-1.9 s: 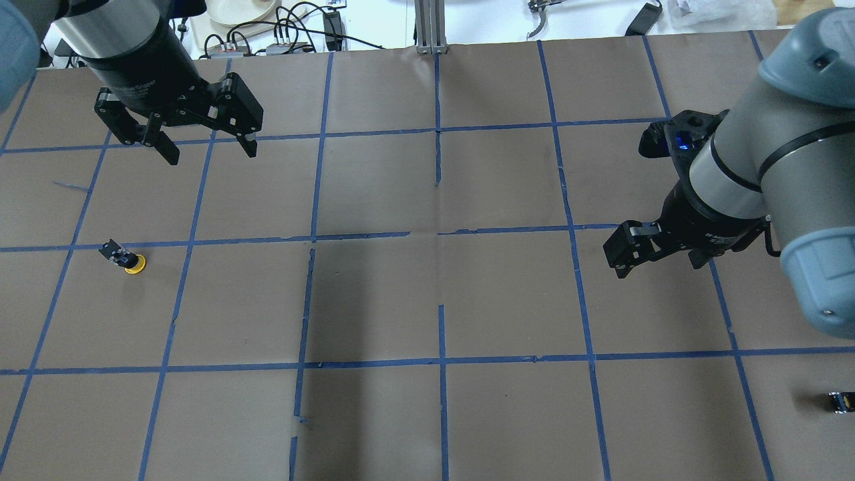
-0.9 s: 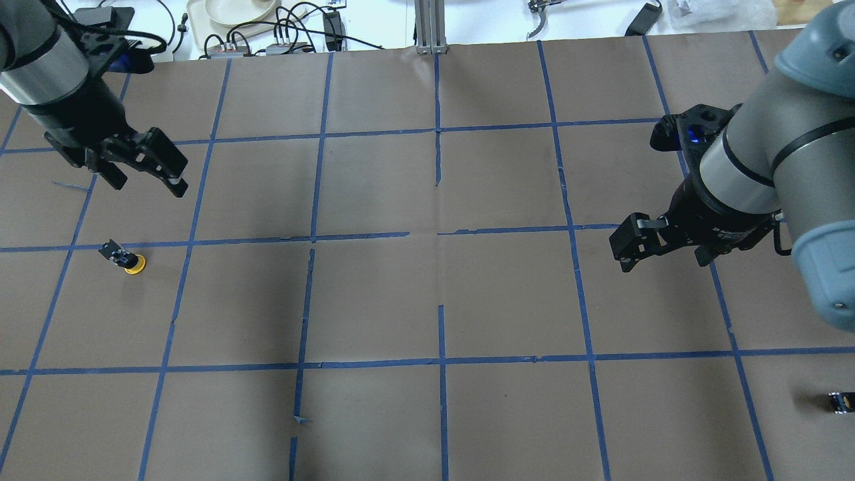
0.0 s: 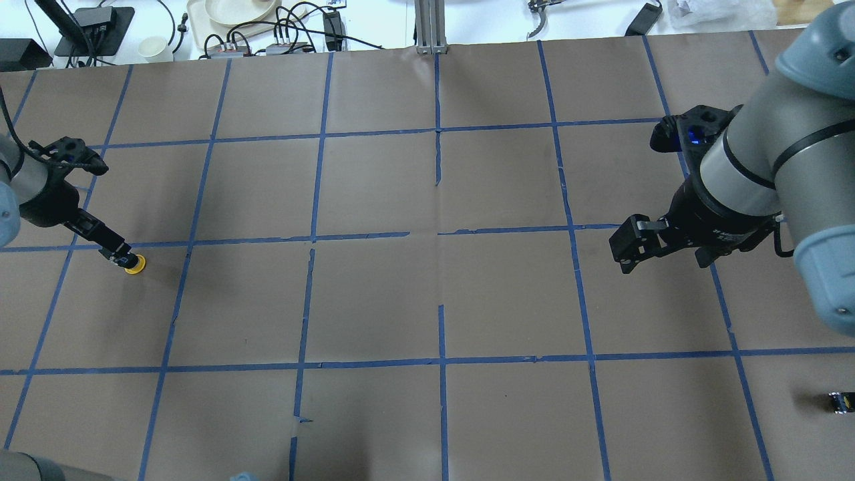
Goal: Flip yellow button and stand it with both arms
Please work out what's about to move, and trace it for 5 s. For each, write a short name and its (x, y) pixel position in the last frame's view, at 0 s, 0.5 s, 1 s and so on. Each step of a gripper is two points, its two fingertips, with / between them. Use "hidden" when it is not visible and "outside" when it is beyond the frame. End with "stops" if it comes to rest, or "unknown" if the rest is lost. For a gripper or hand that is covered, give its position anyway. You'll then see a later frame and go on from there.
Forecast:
yellow push button: (124, 258) (124, 258) (125, 256) (130, 248) (182, 244) (289, 234) (378, 203) (428, 170) (436, 156) stops
robot's left gripper: (90, 230)/(124, 250) (100, 239)/(130, 262) (106, 243)/(130, 261) (111, 239)/(124, 250) (158, 235)/(172, 244) (271, 228)/(285, 225) (375, 203)/(387, 190) (417, 174)/(420, 153) (423, 162)/(423, 139) stops
robot's right gripper: (626, 266)/(696, 262) (626, 271)/(697, 266) (627, 281)/(698, 276) (628, 283)/(700, 278) (627, 291)/(698, 286) (627, 292)/(698, 287) (628, 289)/(699, 285) (615, 264)/(687, 278) (552, 190)/(611, 236) (522, 143)/(566, 207) (509, 119)/(536, 190)

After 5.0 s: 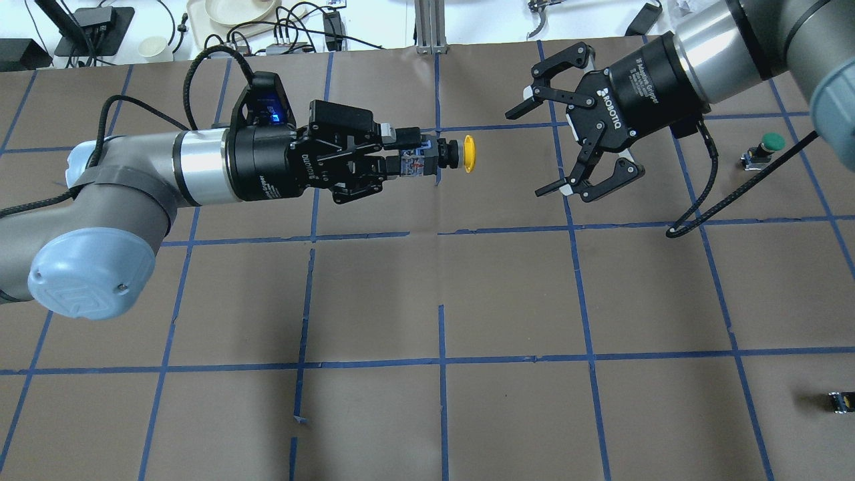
yellow push button: (436, 156) (436, 156) (436, 156) (436, 156) (436, 156) (436, 156) (440, 153) (485, 177) (538, 207) (590, 237) (719, 249)
robot's left gripper: (424, 161)/(424, 139) (425, 161)/(424, 139) (425, 162)/(425, 139) (425, 162)/(425, 139) (425, 161)/(425, 139) (424, 161)/(425, 139) (424, 162)/(424, 139) (413, 174)/(413, 123) (394, 190)/(405, 146) (344, 203)/(372, 172) (245, 195)/(295, 182)
robot's right gripper: (510, 120)/(537, 190) (484, 106)/(503, 181) (473, 112)/(488, 186) (468, 111)/(482, 187) (458, 117)/(470, 189) (450, 131)/(459, 188) (449, 141)/(455, 174) (462, 135)/(467, 168) (515, 156)/(525, 187) (585, 220)/(608, 238) (720, 236)/(744, 240)

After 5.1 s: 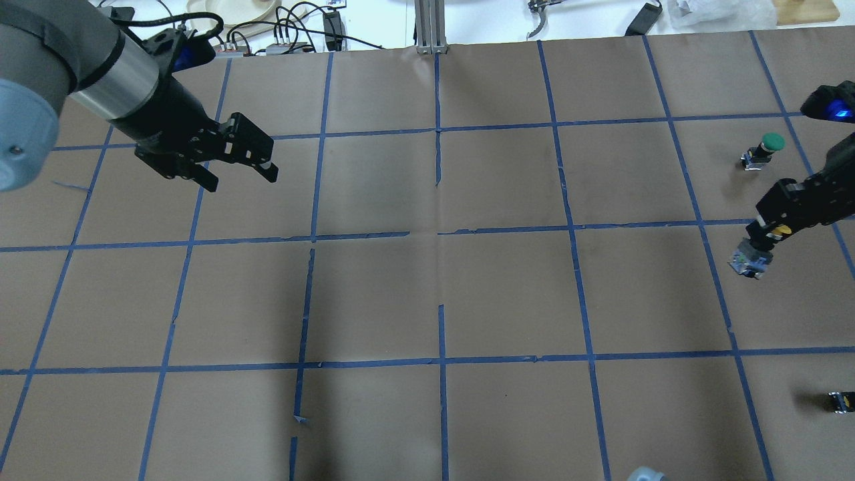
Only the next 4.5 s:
yellow push button: (757, 251) (804, 245) (804, 248) (799, 251) (797, 256) stops
robot's left gripper: (217, 186)/(273, 177) (139, 149)/(212, 152) (149, 145)/(222, 145) (164, 149)/(234, 148) stops
robot's right gripper: (752, 235)/(774, 236) (806, 239)/(818, 226) (799, 249)/(805, 230) (797, 258)/(800, 238) (795, 267)/(798, 242) (829, 261)/(852, 220) (852, 252)/outside (796, 226)/outside (672, 223)/(747, 237) (610, 196)/(684, 200)

